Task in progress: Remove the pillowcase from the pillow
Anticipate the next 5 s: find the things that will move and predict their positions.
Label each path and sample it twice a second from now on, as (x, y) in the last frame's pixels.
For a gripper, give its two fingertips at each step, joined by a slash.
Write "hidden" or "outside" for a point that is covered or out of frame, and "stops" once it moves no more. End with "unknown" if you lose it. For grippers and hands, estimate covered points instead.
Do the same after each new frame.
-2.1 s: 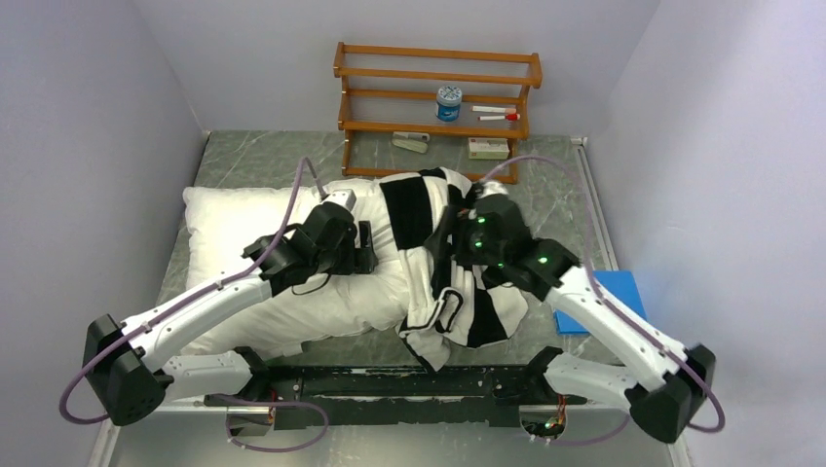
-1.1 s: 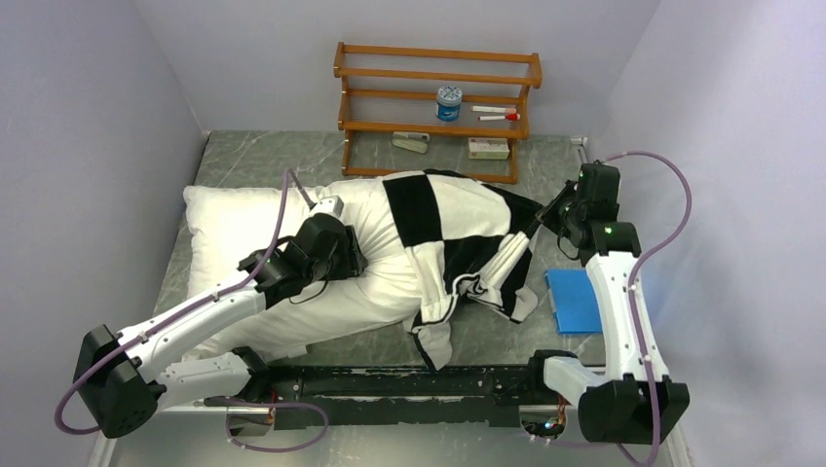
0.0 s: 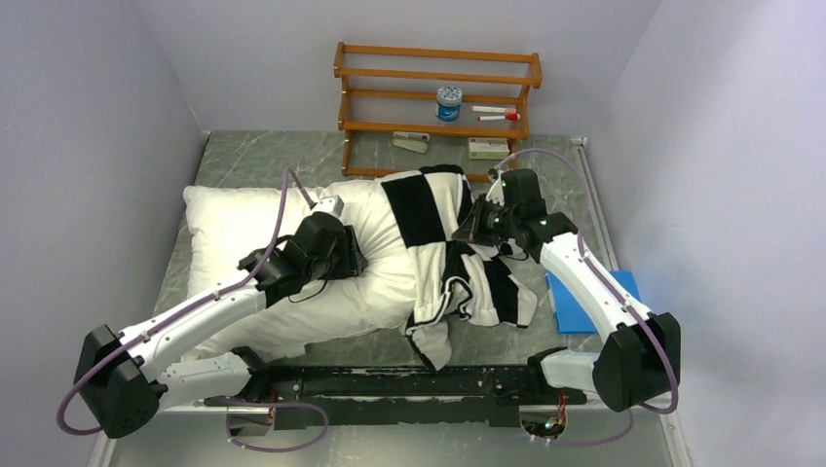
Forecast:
white pillow: (320, 262) (323, 261) (323, 261) (324, 261) (324, 261) (324, 260) (328, 256) (329, 254) (329, 249) (319, 204) (317, 217)
black-and-white checkered pillowcase: (454, 259) (465, 249) (465, 252) (474, 250) (467, 252) (467, 250) (475, 234) (478, 228) (478, 229) (467, 233) (467, 253)
robot's left gripper: (347, 266)/(364, 264) (346, 264)/(361, 261) (346, 264)/(361, 262) (348, 262)/(362, 260) (347, 264)/(363, 262) (345, 263)/(365, 263) (341, 256)/(365, 254) (396, 268)/(425, 299) (389, 261)/(390, 261) (346, 173)/(348, 174) (337, 194)/(338, 195)
robot's right gripper: (455, 235)/(456, 235) (518, 207)/(518, 207) (411, 261)/(434, 259) (495, 243)/(496, 243) (442, 273)/(464, 279) (445, 297)/(455, 301) (503, 244)/(504, 245) (496, 243)/(497, 243) (496, 240)/(497, 241) (476, 167)/(476, 167) (516, 212)/(517, 212)

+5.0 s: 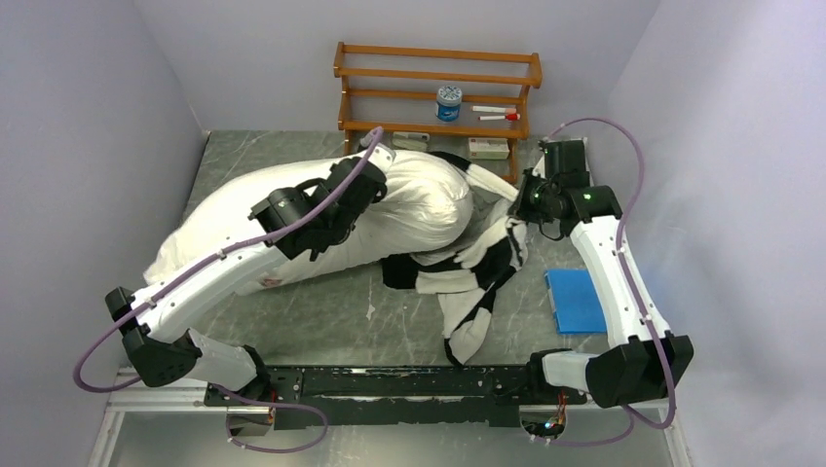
white pillow: (318, 217) (307, 217) (299, 225) (277, 236) (277, 248) (285, 253) stops
black-and-white checkered pillowcase: (467, 253) (470, 261) (468, 270) (466, 274) (469, 275) (473, 275) (474, 272) (474, 267) (484, 245) (503, 217) (515, 220)
robot's left gripper: (339, 196)/(340, 197) (322, 199)/(323, 200) (307, 210)/(309, 210) (298, 234)/(322, 244) (326, 259)/(357, 276) (330, 277)/(358, 285) stops
robot's right gripper: (511, 212)/(512, 213) (494, 207)/(496, 207) (450, 271)/(482, 273) (398, 263)/(405, 267) (385, 233)/(394, 235) (443, 235)/(478, 237) (428, 300)/(462, 297) (459, 286)/(461, 286) (556, 122)/(557, 123) (543, 99)/(544, 100) (534, 232)/(546, 241)

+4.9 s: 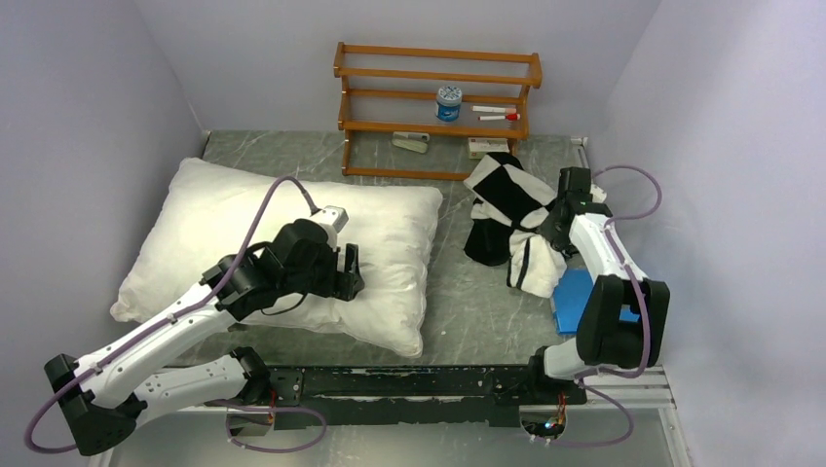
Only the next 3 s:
white pillow: (285, 253) (285, 253) (285, 253) (296, 250) (315, 244) stops
robot's left gripper: (332, 275)/(363, 283) (340, 276)/(369, 284) (341, 276)/(371, 284) (342, 276)/(371, 284) (325, 253)/(363, 260) (313, 256)/(352, 262) (284, 231)/(328, 230)
robot's right gripper: (544, 236)/(550, 240) (485, 198)/(511, 210) (465, 213)/(489, 222) (394, 299)/(406, 305) (439, 236)/(440, 236) (445, 228)/(470, 232) (497, 181)/(537, 180)

